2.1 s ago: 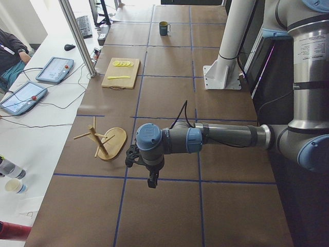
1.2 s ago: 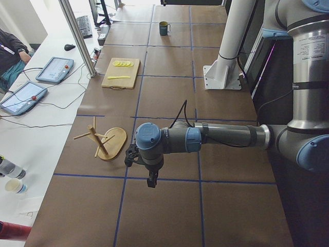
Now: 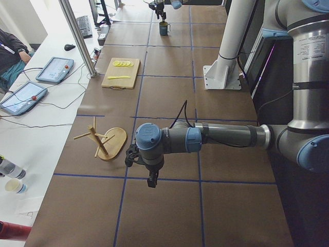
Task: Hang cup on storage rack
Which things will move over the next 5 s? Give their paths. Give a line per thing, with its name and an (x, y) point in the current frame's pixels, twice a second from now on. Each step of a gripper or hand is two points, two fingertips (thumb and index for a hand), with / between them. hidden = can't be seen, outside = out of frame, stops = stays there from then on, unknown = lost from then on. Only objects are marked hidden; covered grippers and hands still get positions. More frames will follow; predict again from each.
dark teal mug with yellow interior: (164, 28) (164, 28) (163, 28) (162, 27) (161, 26) (160, 35) (159, 46) (163, 57) (166, 68) (167, 72) (167, 72)
robot's right gripper: (164, 23)/(159, 19) (165, 27)/(160, 24) (164, 28)/(161, 27) (162, 26)/(161, 26) (160, 25)/(159, 24) (159, 31)/(159, 31) (161, 45)/(161, 45) (164, 58)/(164, 58) (169, 67)/(169, 67) (169, 69)/(170, 69) (167, 70)/(170, 66)

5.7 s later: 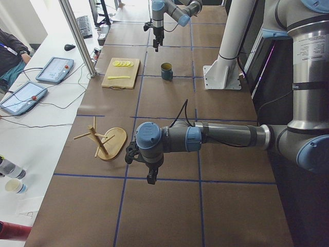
human hand on the left: (29, 58)/(28, 63) (26, 58)/(26, 62) (23, 57)/(24, 61) (22, 57)/(24, 61) (23, 58)/(26, 61) (24, 58)/(27, 62) (23, 59)/(26, 63) (22, 56)/(26, 61) (27, 46)/(31, 49) (31, 35)/(35, 37) (41, 35)/(46, 37)
robot's left gripper: (154, 180)/(159, 161) (144, 174)/(152, 156) (143, 167)/(151, 150) (140, 152)/(150, 137) (140, 122)/(151, 110) (144, 97)/(155, 89) (157, 86)/(166, 80) (167, 82)/(176, 77) (167, 80)/(176, 75) (166, 79)/(174, 75) (166, 78)/(172, 74)
robot's right gripper: (157, 52)/(161, 46) (150, 31)/(151, 26) (155, 13)/(153, 8) (168, 6)/(166, 2) stops

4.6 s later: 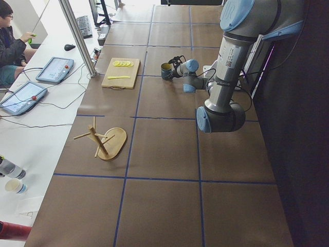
dark teal mug with yellow interior: (167, 72) (165, 69) (163, 67) (161, 65) (146, 68) (131, 71) (115, 74) (109, 80) (103, 85) (100, 91) (98, 98)
human hand on the left: (32, 34)/(36, 36) (42, 35)/(47, 37) (52, 35)/(58, 38) (63, 36)/(69, 39) (62, 36)/(68, 39) (61, 36)/(65, 39) (59, 36)/(63, 39) (59, 35)/(63, 39) (58, 35)/(62, 39) (54, 33)/(58, 37) (49, 31)/(52, 34)
human hand on the right: outside outside outside (63, 12)/(65, 15) outside outside outside outside (59, 35)/(62, 38) (61, 31)/(64, 33) (63, 25)/(65, 27)
robot's left gripper: (166, 79)/(174, 75) (166, 78)/(172, 74) (167, 78)/(171, 76) (165, 73)/(167, 71) (156, 71)/(157, 69) (142, 70)/(142, 67) (124, 69)/(122, 67) (114, 68)/(111, 66) (110, 79)/(107, 77) (111, 88)/(108, 87) (109, 99)/(106, 98)

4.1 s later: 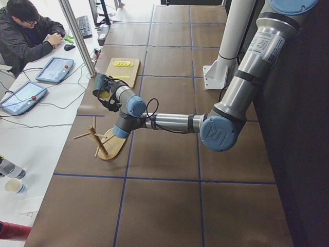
dark teal mug with yellow interior: (102, 86) (99, 93) (97, 99) (95, 105) (93, 106) (95, 113) (97, 120) (97, 123) (95, 123) stops
human hand on the left: (58, 35)/(62, 39) (53, 32)/(56, 36) (48, 30)/(51, 33) (38, 26)/(41, 29) (18, 19)/(22, 22) outside outside outside outside outside outside
human hand on the right: (59, 35)/(62, 38) (61, 29)/(64, 32) (63, 23)/(66, 26) (61, 15)/(64, 17) (49, 1)/(52, 3) outside outside outside outside outside outside
robot's left gripper: (111, 81)/(108, 79) (111, 92)/(108, 91) (107, 100)/(104, 98) (102, 97)/(99, 95) (101, 99)/(98, 98) (104, 107)/(101, 106) (105, 114)/(102, 113) (108, 117)/(100, 114) (115, 116)/(101, 111) (129, 115)/(117, 105) (135, 123)/(130, 106)

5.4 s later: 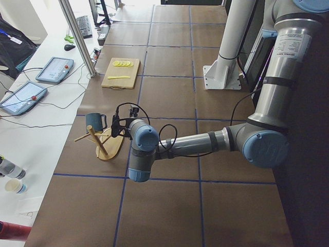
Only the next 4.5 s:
robot's left gripper: (129, 128)/(131, 110) (111, 141)/(119, 124) (93, 161)/(107, 147) (92, 177)/(107, 163) (126, 187)/(131, 169) (139, 185)/(140, 166) (140, 183)/(141, 164) (144, 183)/(145, 164) (148, 185)/(148, 166) (148, 185)/(149, 166)

